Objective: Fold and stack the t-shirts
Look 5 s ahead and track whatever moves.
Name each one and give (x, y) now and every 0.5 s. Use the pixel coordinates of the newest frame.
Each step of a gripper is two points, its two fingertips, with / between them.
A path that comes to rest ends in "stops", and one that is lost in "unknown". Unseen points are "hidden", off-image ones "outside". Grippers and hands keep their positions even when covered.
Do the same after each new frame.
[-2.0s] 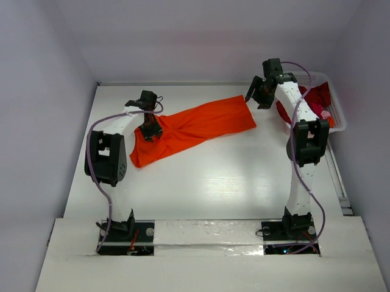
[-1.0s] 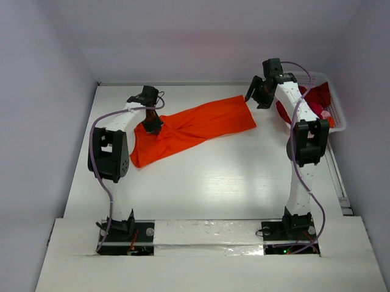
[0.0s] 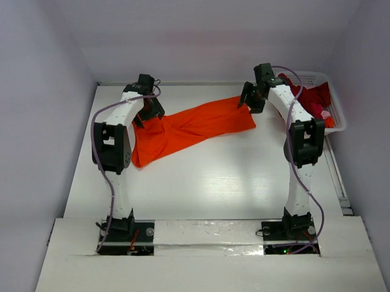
orange t-shirt: (191, 128) (191, 128) (191, 128) (191, 129) (190, 129) (190, 130) (191, 133) (192, 138) (193, 145) (194, 152) (196, 158)
robot's left gripper: (145, 127)/(160, 119) (146, 133)/(147, 133) (156, 145)/(157, 144) (156, 148)/(158, 147) (156, 147)/(157, 147) (149, 142)/(150, 141) (145, 140)/(146, 139) (145, 136)/(146, 136) (146, 129)/(147, 128) (149, 124)/(151, 124) (166, 121)/(167, 121)
robot's right gripper: (238, 108)/(249, 112) (234, 104)/(234, 104) (231, 114)/(231, 114) (230, 124)/(230, 124) (230, 126)/(230, 126) (231, 136)/(231, 136) (228, 145)/(228, 145) (220, 160)/(220, 160) (215, 172)/(215, 172) (210, 186)/(210, 186) (207, 204)/(207, 204)

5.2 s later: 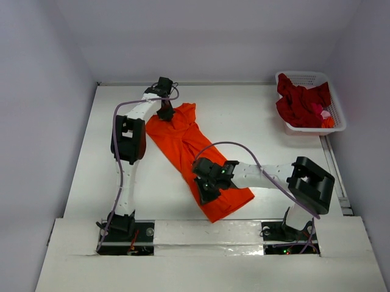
orange t-shirt: (197, 161) (197, 161) (197, 161) (199, 159) (202, 157) (204, 155) (204, 155) (204, 155) (203, 155) (200, 156) (199, 156)
robot's left gripper: (169, 121)/(170, 121) (165, 116)/(166, 115) (172, 131)/(173, 131) (174, 134)/(175, 134) (186, 124)/(187, 124) (190, 122)/(192, 121) stops
robot's right gripper: (201, 204)/(201, 204) (200, 188)/(200, 188) (215, 182)/(215, 182) (216, 184)/(216, 184) (214, 187)/(214, 187) (202, 195)/(202, 195) (202, 191)/(202, 191) (200, 190)/(200, 190) (208, 199)/(208, 199) (198, 202)/(198, 202) (192, 205)/(192, 205)

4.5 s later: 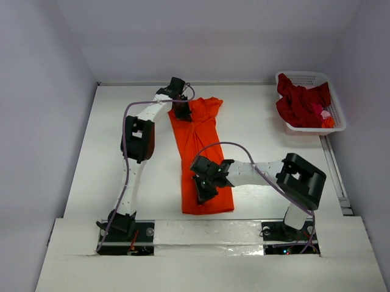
robot's left gripper: (191, 122)/(192, 121) (191, 121)/(192, 121) (184, 120)/(188, 119) (168, 101)/(181, 96) (148, 150)/(168, 141) (160, 188)/(179, 178) (169, 209)/(187, 201) (174, 211)/(191, 204) (173, 210)/(191, 204) (178, 209)/(194, 201) (181, 208)/(195, 202)
robot's right gripper: (198, 202)/(198, 202) (192, 205)/(192, 205) (198, 202)/(198, 202) (203, 193)/(203, 193) (214, 157)/(234, 157) (220, 173)/(236, 174) (225, 192)/(239, 193) (225, 197)/(238, 199) (221, 197)/(235, 200) (223, 202)/(235, 205) (222, 206)/(232, 209)

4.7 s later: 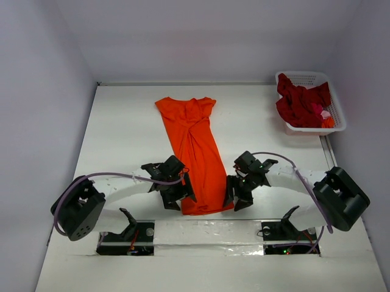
orange t-shirt: (197, 155) (197, 155) (197, 155) (197, 155) (197, 155) (197, 155) (196, 154) (196, 150) (194, 141) (193, 138) (193, 135)
robot's left gripper: (180, 208)/(196, 201) (178, 209)/(191, 203) (179, 208)/(189, 204) (182, 208)/(188, 205) (183, 208)/(188, 206) (186, 207)/(188, 207) (185, 207)/(186, 206) (186, 195)/(187, 195) (179, 173)/(180, 172) (178, 158)/(179, 158) (175, 149)/(176, 149)
robot's right gripper: (223, 206)/(234, 209) (222, 206)/(232, 209) (222, 204)/(232, 207) (222, 203)/(231, 206) (225, 204)/(229, 205) (226, 204)/(228, 205) (226, 202)/(226, 202) (225, 191)/(225, 191) (222, 170)/(222, 170) (217, 157)/(217, 157) (215, 148)/(215, 148)

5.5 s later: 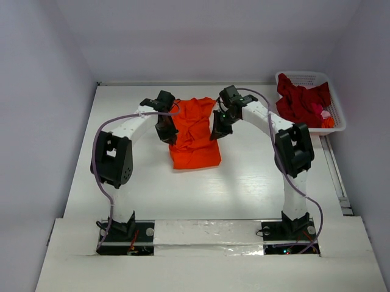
orange t-shirt: (192, 133) (191, 132) (190, 131) (190, 130) (190, 130) (190, 130) (190, 130) (190, 130) (190, 129) (187, 127) (186, 126)
robot's left gripper: (173, 144)/(175, 143) (170, 140)/(171, 140) (171, 140)/(173, 139) (162, 138)/(173, 133) (160, 132)/(162, 131) (166, 144)/(171, 142) (168, 142)/(173, 140) (169, 142)/(173, 140) (172, 135)/(174, 135) (170, 125)/(171, 124) (161, 133)/(174, 126)
robot's right gripper: (211, 140)/(211, 140) (209, 138)/(209, 138) (208, 139)/(208, 139) (206, 133)/(212, 134) (215, 128)/(218, 128) (207, 133)/(211, 133) (207, 133)/(211, 134) (207, 134)/(210, 134) (207, 135)/(211, 136) (207, 137)/(210, 138) (193, 142)/(196, 142)

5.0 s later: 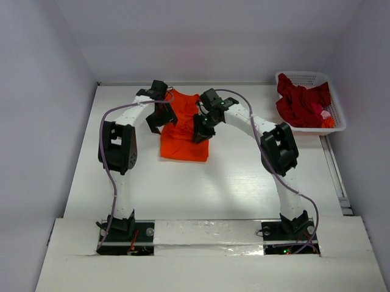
robot's left gripper: (161, 133)/(174, 126) (170, 144)/(171, 143) (177, 153)/(179, 153) (179, 154)/(181, 153) stops
robot's right gripper: (193, 142)/(196, 142) (190, 143)/(193, 143) (189, 141)/(192, 142) (191, 142)/(191, 142) (190, 140)/(190, 140) (197, 129)/(197, 129) (198, 120)/(198, 120) (180, 134)/(180, 134) (181, 136)/(181, 136) (181, 140)/(181, 140) (181, 144)/(181, 144)

